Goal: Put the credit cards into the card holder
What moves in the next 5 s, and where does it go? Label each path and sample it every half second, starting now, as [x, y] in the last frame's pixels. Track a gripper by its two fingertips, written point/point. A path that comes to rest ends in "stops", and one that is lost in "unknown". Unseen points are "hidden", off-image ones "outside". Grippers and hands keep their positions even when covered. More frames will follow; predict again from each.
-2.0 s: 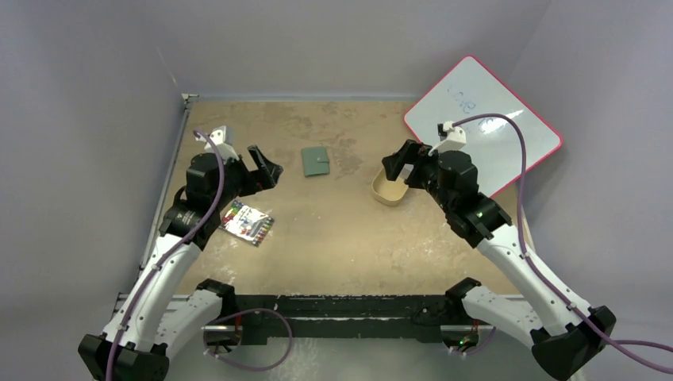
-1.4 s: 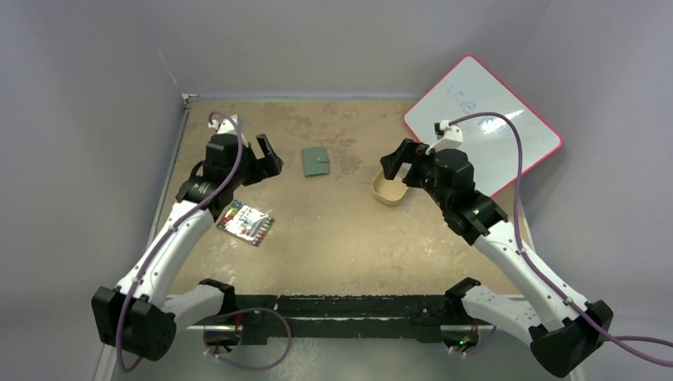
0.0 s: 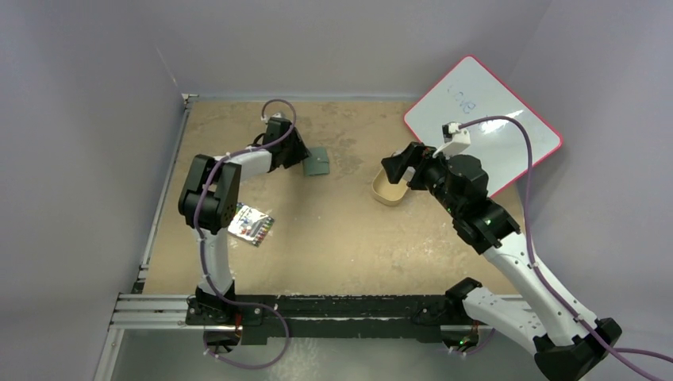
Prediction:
green card holder: [316, 161] [319, 180] [323, 215] [322, 218] [322, 220] [321, 220] [321, 221] [321, 221] [323, 222] [322, 225] [327, 226]
robot's left gripper: [301, 160]/[310, 155] [307, 178]/[308, 177] [311, 208]/[312, 208] [312, 214]/[313, 214] [311, 216]/[312, 216] [308, 215]/[309, 214] [308, 216]/[309, 216] [308, 217]/[309, 217] [304, 219]/[313, 214] [300, 206]/[311, 201] [302, 212]/[309, 209]
robot's right gripper: [385, 159]/[412, 161] [385, 166]/[402, 169] [347, 202]/[359, 204] [322, 206]/[333, 207] [321, 215]/[331, 215] [324, 216]/[335, 216] [320, 219]/[332, 219] [329, 215]/[329, 215] [334, 207]/[334, 207] [324, 207]/[324, 207] [351, 213]/[351, 213]

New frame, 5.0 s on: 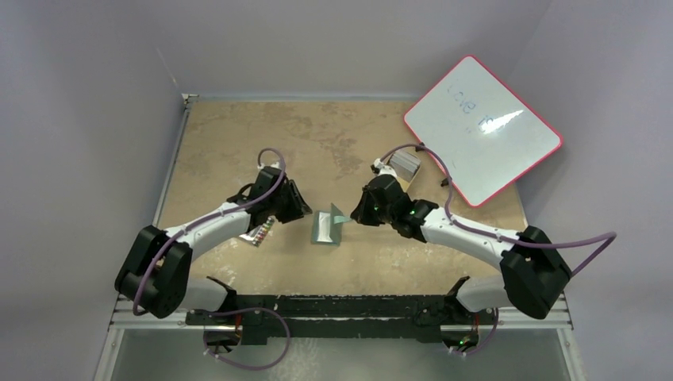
green card holder: [328, 226] [333, 226] [338, 226] [339, 227] [339, 227] [344, 227] [349, 227] [350, 225] [356, 222] [354, 225] [351, 227]
robot's left gripper: [304, 214]/[311, 211] [311, 219]/[319, 215] [310, 224]/[319, 220] [312, 225]/[317, 222] [311, 224]/[318, 220] [320, 225]/[327, 222] [332, 223]/[338, 219] [336, 222]/[337, 221] [336, 218]/[336, 217] [334, 220]/[334, 220] [330, 222]/[331, 221]
robot's right gripper: [353, 215]/[353, 215] [367, 222]/[367, 222] [372, 224]/[372, 224] [374, 227]/[374, 227] [374, 226]/[374, 226] [375, 228]/[375, 228] [374, 227]/[374, 227] [370, 218]/[378, 220] [345, 208]/[356, 209] [339, 210]/[353, 212] [358, 224]/[367, 225]

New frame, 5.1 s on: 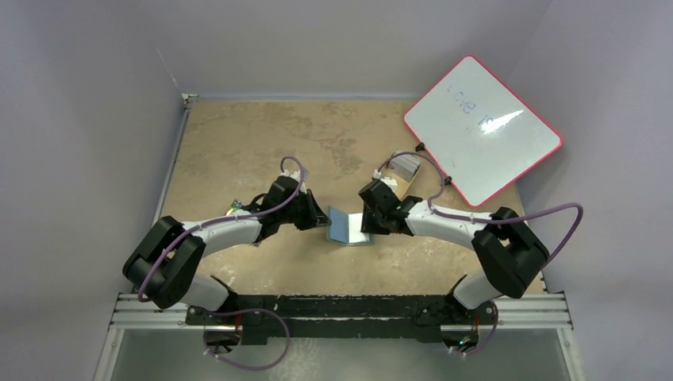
white credit card: [405, 165] [405, 165] hidden hidden hidden hidden hidden hidden [359, 199] [350, 208] [348, 215]
robot's left gripper: [330, 222]/[330, 221] [328, 222]/[329, 222] [328, 221]/[328, 221] [327, 221]/[328, 221] [328, 222]/[329, 222] [328, 222]/[329, 221] [328, 222]/[329, 221] [329, 217]/[330, 216] [329, 214]/[331, 213] [320, 221]/[323, 220] [316, 222]/[322, 219]
robot's right gripper: [363, 227]/[371, 228] [364, 221]/[374, 221] [374, 167]/[387, 165] [390, 166]/[405, 157] [402, 167]/[413, 159] [407, 160]/[413, 156] [406, 157]/[406, 157] [387, 150]/[387, 150] [362, 197]/[362, 197] [354, 205]/[354, 205] [352, 211]/[352, 211]

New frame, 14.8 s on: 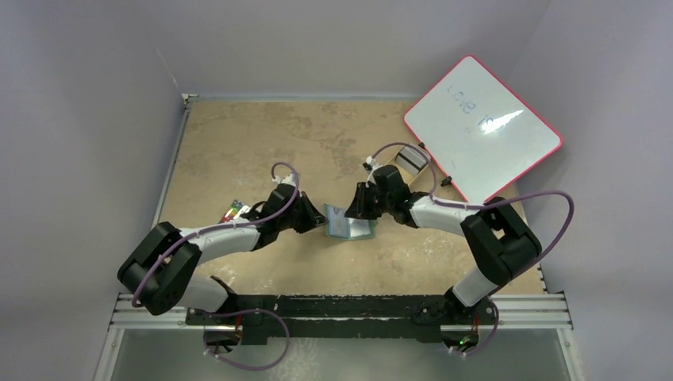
robot's left gripper: [327, 220]/[327, 220] [328, 219]/[332, 218] [332, 218]/[333, 218] [336, 216]/[336, 215] [338, 215]/[339, 215] [339, 215]/[340, 215] [336, 221]/[337, 221] [335, 218]/[336, 218] [342, 216]/[343, 216] [343, 216]/[344, 216] [337, 219]/[338, 218]

